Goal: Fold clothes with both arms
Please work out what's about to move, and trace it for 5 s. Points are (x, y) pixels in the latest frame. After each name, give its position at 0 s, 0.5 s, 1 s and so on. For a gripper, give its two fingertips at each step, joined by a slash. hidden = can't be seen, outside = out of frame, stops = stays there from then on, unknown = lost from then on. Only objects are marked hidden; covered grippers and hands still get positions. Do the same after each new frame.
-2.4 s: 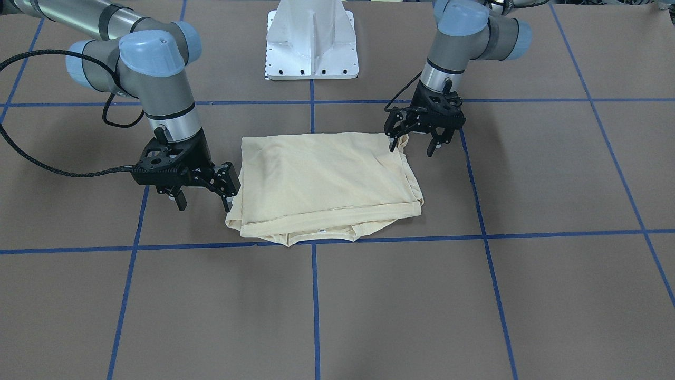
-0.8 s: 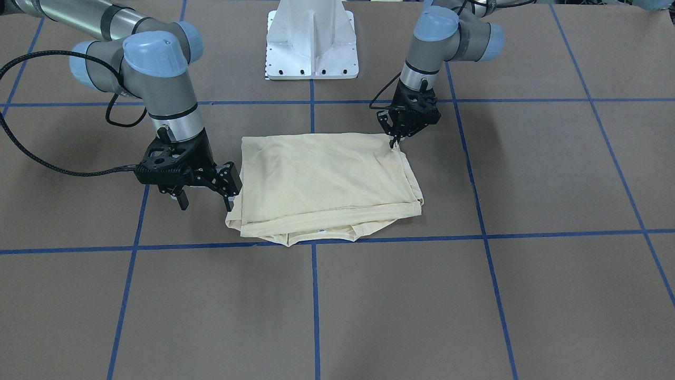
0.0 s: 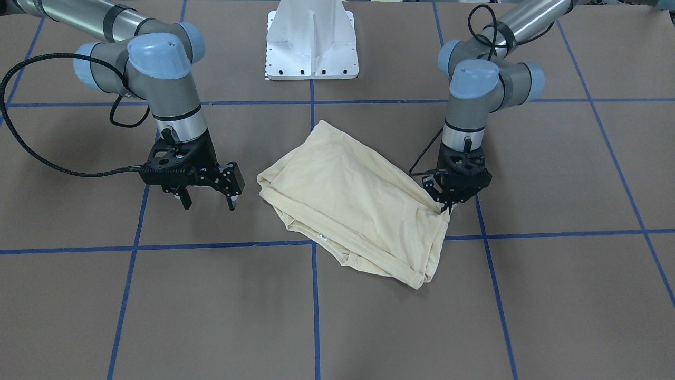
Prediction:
cream folded shirt: (356, 205) (366, 234) (376, 263) (376, 263) (376, 263) (376, 263) (376, 263) (376, 263) (376, 263) (376, 263) (359, 250)
robot's left gripper: (445, 215)/(444, 215) (435, 297)/(434, 297) (436, 330)/(426, 329) (483, 314)/(439, 304) (494, 293)/(449, 283) stops
robot's right gripper: (232, 208)/(191, 207) (234, 207)/(193, 206) (238, 205)/(197, 204) (263, 206)/(223, 204) (307, 217)/(272, 209) (311, 214)/(291, 210) (314, 218)/(301, 215) (311, 221)/(298, 218) (308, 220)/(303, 219) (307, 217)/(307, 217) (281, 194)/(281, 194)

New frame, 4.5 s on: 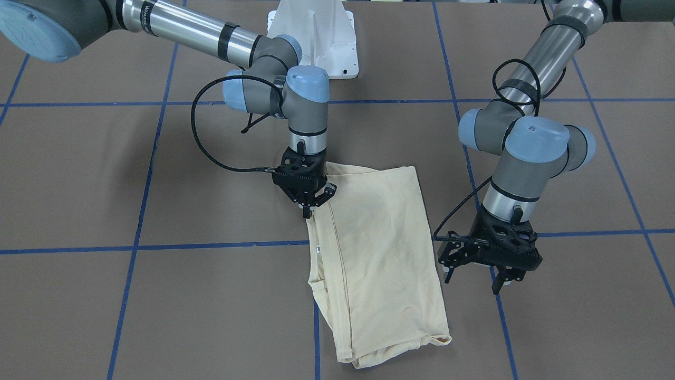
cream folded shirt: (376, 263) (359, 250) (342, 236) (325, 223) (323, 222) stops
robot's left gripper: (492, 292)/(447, 281) (490, 291)/(445, 280) (488, 290)/(443, 279) (487, 289)/(443, 278) (486, 289)/(442, 278) (486, 289)/(442, 277) (485, 288)/(441, 277) (485, 288)/(441, 277) (483, 287)/(440, 276) stops
robot's right gripper: (307, 216)/(306, 216) (280, 193)/(279, 193) (262, 174)/(262, 174) (266, 169)/(254, 169) (290, 173)/(256, 170) (286, 172)/(250, 168) (292, 161)/(259, 159) (288, 154)/(261, 154) (278, 157)/(259, 158) (246, 159)/(228, 161) (244, 162)/(222, 163)

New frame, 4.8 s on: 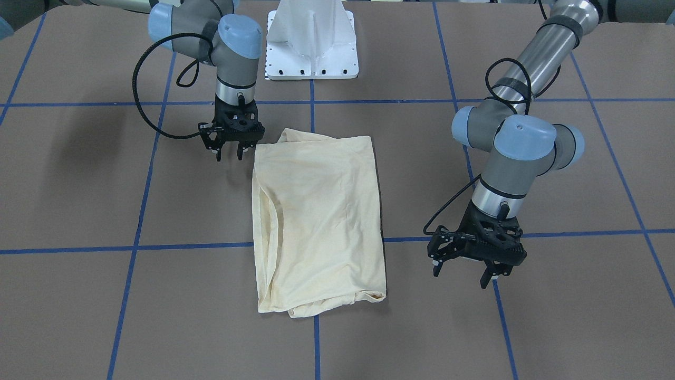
robot's left gripper: (480, 286)/(437, 274) (479, 285)/(436, 274) (480, 284)/(437, 273) (478, 283)/(435, 273) (478, 283)/(435, 273) (475, 282)/(432, 271) (445, 252)/(403, 239) (412, 189)/(376, 176) (395, 157)/(363, 150) (385, 151)/(361, 148) (374, 146)/(357, 144)
robot's right gripper: (239, 159)/(220, 160) (262, 176)/(232, 176) (282, 221)/(248, 220) (276, 229)/(242, 228) (264, 227)/(231, 227) (241, 223)/(205, 225) (257, 199)/(213, 201) (243, 180)/(200, 184) (233, 178)/(191, 180) stops

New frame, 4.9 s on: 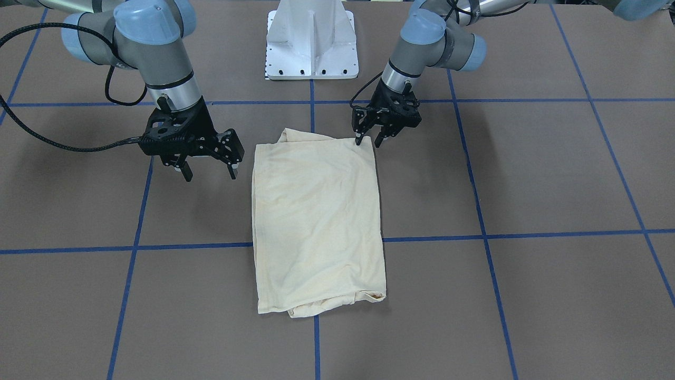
cream folded shirt: (319, 223) (319, 223) (319, 223) (319, 223) (319, 223) (319, 223) (319, 223) (319, 223) (319, 223) (316, 201) (312, 173)
robot's left gripper: (375, 147)/(357, 144) (367, 145)/(360, 144) (364, 144)/(363, 144) (363, 144)/(362, 144) (364, 145)/(363, 145) (364, 145)/(363, 145) (363, 145)/(362, 145) (363, 145)/(362, 145) (363, 145)/(362, 144) (359, 141)/(358, 140) (348, 107)/(347, 107)
robot's right gripper: (234, 177)/(193, 180) (236, 177)/(195, 179) (243, 174)/(204, 174) (274, 154)/(241, 150) (292, 141)/(262, 134) (299, 147)/(272, 139) (297, 149)/(275, 142) (293, 148)/(279, 144) (285, 146)/(285, 146) (283, 143)/(282, 143) (283, 108)/(282, 108)

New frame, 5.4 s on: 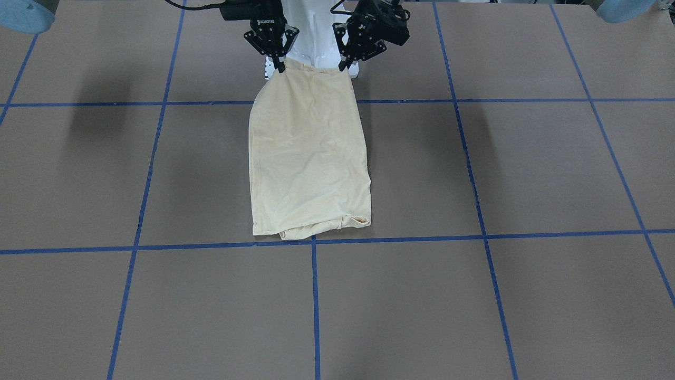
cream folded shirt: (309, 153) (309, 150) (309, 164) (309, 179) (310, 187) stops
robot's left gripper: (342, 71)/(341, 71) (343, 69)/(342, 68) (349, 97)/(348, 97) (361, 143)/(360, 142) (370, 178)/(369, 178) (365, 196)/(364, 196) (370, 201)/(360, 201) (397, 197)/(357, 192) (403, 197)/(363, 190) (404, 194)/(364, 187) (407, 191)/(366, 183)
robot's right gripper: (281, 72)/(281, 72) (279, 71)/(278, 71) (274, 105)/(273, 105) (272, 152)/(271, 152) (274, 194)/(273, 194) (278, 206)/(277, 206) (282, 211)/(271, 208) (306, 198)/(273, 193) (309, 192)/(284, 189) (298, 218)/(298, 218) (296, 258)/(296, 258)

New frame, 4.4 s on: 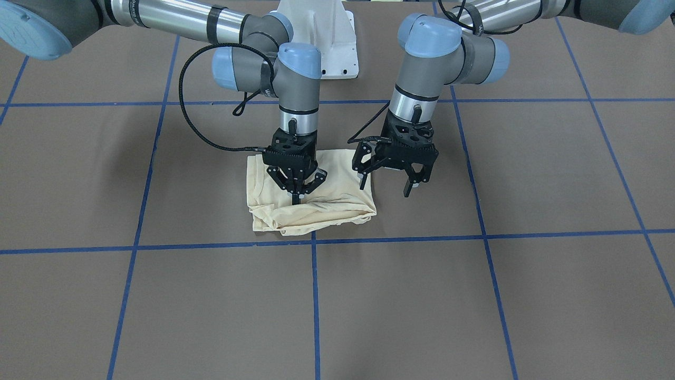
robot's left gripper: (404, 196)/(363, 188) (406, 191)/(366, 183) (407, 191)/(367, 183) (410, 191)/(369, 183) (451, 158)/(406, 151) (545, 137)/(492, 130) outside/(642, 123) outside outside outside outside
robot's right gripper: (297, 208)/(296, 208) (297, 254)/(297, 254) (299, 264)/(294, 263) (291, 252)/(258, 248) (210, 191)/(163, 190) (58, 165)/(0, 168) outside outside outside outside outside

